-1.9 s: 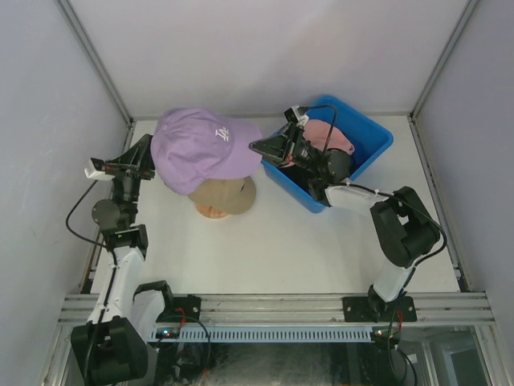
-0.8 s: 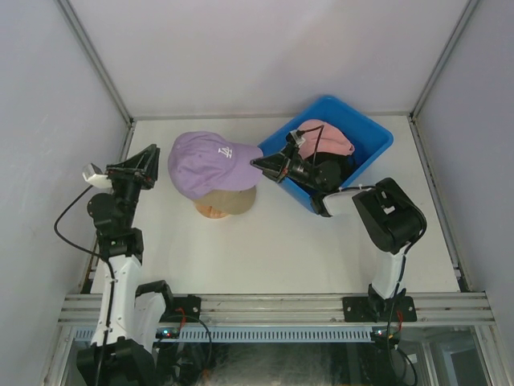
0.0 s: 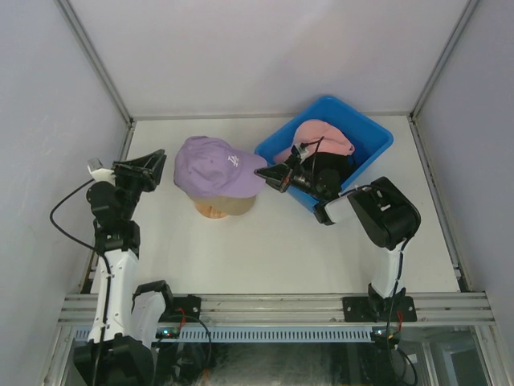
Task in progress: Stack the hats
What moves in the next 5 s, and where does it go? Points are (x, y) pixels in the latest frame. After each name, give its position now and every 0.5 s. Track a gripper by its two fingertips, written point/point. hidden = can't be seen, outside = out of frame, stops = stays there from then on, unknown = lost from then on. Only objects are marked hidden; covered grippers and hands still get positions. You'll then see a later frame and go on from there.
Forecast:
purple cap: (216, 168) (218, 170) (219, 173) (220, 175) (220, 177) stops
pink cap: (318, 142) (318, 142) (318, 142) (318, 142) (320, 140) (325, 135) (329, 130) (332, 128) stops
blue plastic bin: (324, 153) (324, 153) (324, 153) (324, 153) (325, 151) (330, 146) (335, 141) (338, 138) stops
black cap: (319, 170) (319, 170) (319, 170) (319, 170) (321, 168) (327, 162) (333, 156) (336, 154) stops
robot's left gripper: (163, 154)/(162, 150) (167, 153)/(166, 149) (173, 154)/(172, 150) (179, 151)/(178, 146) (183, 151)/(182, 146) (193, 146)/(193, 142) (201, 145)/(202, 141) (188, 139)/(189, 134) (172, 163)/(175, 158) (171, 181)/(176, 176) (171, 183)/(179, 177)
robot's right gripper: (256, 170)/(256, 171) (258, 174)/(258, 174) (258, 179)/(257, 180) (261, 180)/(260, 182) (266, 186)/(267, 189) (270, 186)/(273, 189) (281, 168)/(285, 171) (287, 161)/(293, 164) (273, 163)/(279, 165) (267, 162)/(274, 164) (265, 163)/(271, 165)

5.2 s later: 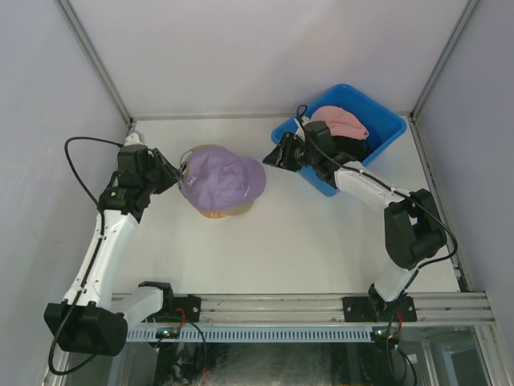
robot's left gripper: (171, 177)/(179, 172) (175, 168)/(184, 164) (177, 163)/(185, 160) (184, 159)/(185, 158) (183, 153)/(183, 153) (183, 146)/(183, 146) (186, 150)/(186, 150) stops
robot's right gripper: (264, 161)/(271, 164) (264, 157)/(271, 160) (263, 156)/(270, 158) (263, 157)/(269, 159) (263, 164)/(269, 166) (261, 165)/(268, 167) (256, 175)/(264, 177) (251, 181)/(259, 182) (252, 185)/(261, 185) (250, 189)/(253, 190) (253, 191)/(253, 191)

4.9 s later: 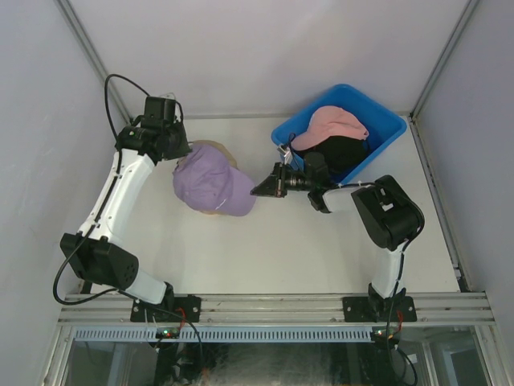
robot's left gripper: (186, 152)/(186, 152) (181, 149)/(181, 149) (181, 142)/(181, 142) (185, 146)/(185, 146) (183, 146)/(183, 146) (186, 147)/(186, 147) (183, 146)/(183, 146) (183, 146)/(183, 146) (183, 146)/(183, 146) (183, 147)/(183, 147) (181, 160)/(181, 160)
robot's right gripper: (253, 191)/(253, 191) (253, 188)/(253, 188) (258, 183)/(258, 183) (262, 184)/(262, 184) (261, 184)/(261, 184) (261, 183)/(261, 183) (258, 180)/(258, 180) (257, 178)/(257, 179) (255, 179)/(255, 180) (258, 180)/(259, 180) (264, 183)/(267, 184)

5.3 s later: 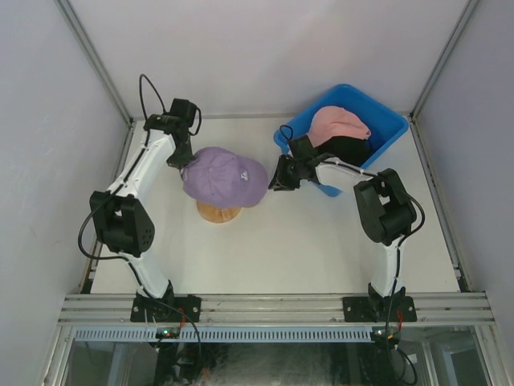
pink cap: (335, 129) (335, 129) (335, 129) (335, 129) (335, 129) (335, 129) (335, 129) (335, 129) (335, 129) (334, 124) (336, 115)
robot's left gripper: (179, 167)/(180, 167) (172, 169)/(178, 168) (168, 169)/(175, 168) (164, 167)/(171, 165) (150, 150)/(158, 146) (145, 140)/(153, 135) (143, 138)/(162, 126) (139, 142)/(165, 127) (146, 140)/(172, 127) (148, 138)/(173, 125) (150, 138)/(176, 126)
robot's right gripper: (271, 187)/(275, 188) (275, 184)/(280, 185) (277, 180)/(281, 181) (277, 175)/(282, 176) (279, 135)/(306, 138) (305, 120)/(325, 130) (309, 132)/(322, 141) (307, 144)/(320, 154) (304, 141)/(316, 150) (306, 140)/(308, 142) (308, 137)/(308, 137)

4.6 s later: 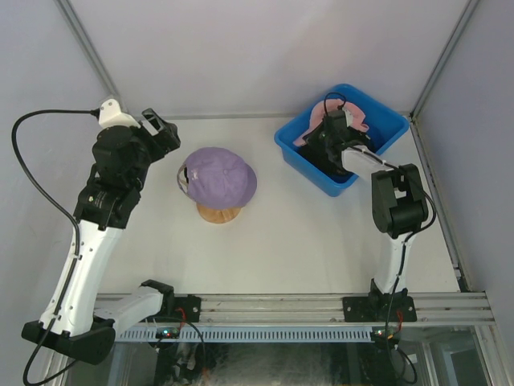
pink cap: (333, 122) (337, 113) (341, 92) (287, 94) (249, 122) (234, 141) (220, 148) (218, 138) (195, 104) (200, 102) (202, 104)
robot's left gripper: (148, 138)/(173, 125) (150, 138)/(176, 126) (157, 138)/(183, 127) (183, 130)/(205, 123) (198, 140)/(205, 138) (205, 152)/(193, 157) (199, 155)/(183, 164) (200, 151)/(200, 151) (189, 116)/(189, 116) (220, 120)/(220, 120) (210, 119)/(210, 119)
robot's right gripper: (307, 139)/(307, 139) (309, 131)/(310, 132) (313, 113)/(314, 113) (275, 119)/(275, 119) (264, 168)/(264, 168) (264, 191)/(263, 190) (248, 189)/(247, 189) (256, 165)/(254, 165) (274, 145)/(270, 148) (254, 148)/(250, 153) (242, 154)/(239, 162)

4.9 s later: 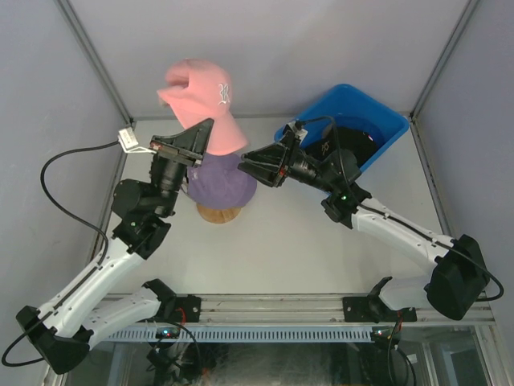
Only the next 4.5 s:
pink cap: (202, 104) (202, 104) (198, 107) (209, 112) (212, 112) (217, 119) (222, 133) (216, 142) (214, 149) (224, 155)
robot's left gripper: (210, 119)/(210, 119) (211, 120)/(211, 120) (206, 123)/(206, 123) (185, 152)/(192, 154) (171, 167)/(174, 164) (172, 164)/(169, 155) (181, 142)/(162, 131) (179, 134)/(161, 130) (163, 140)/(163, 140) (176, 156)/(176, 156)
robot's right gripper: (242, 156)/(239, 163) (236, 141)/(233, 150) (233, 141)/(232, 142) (247, 131)/(247, 132) (254, 131)/(253, 132) (263, 140)/(262, 140) (274, 158)/(273, 159) (272, 163)/(271, 164) (269, 163)/(268, 163) (276, 159)/(276, 160)

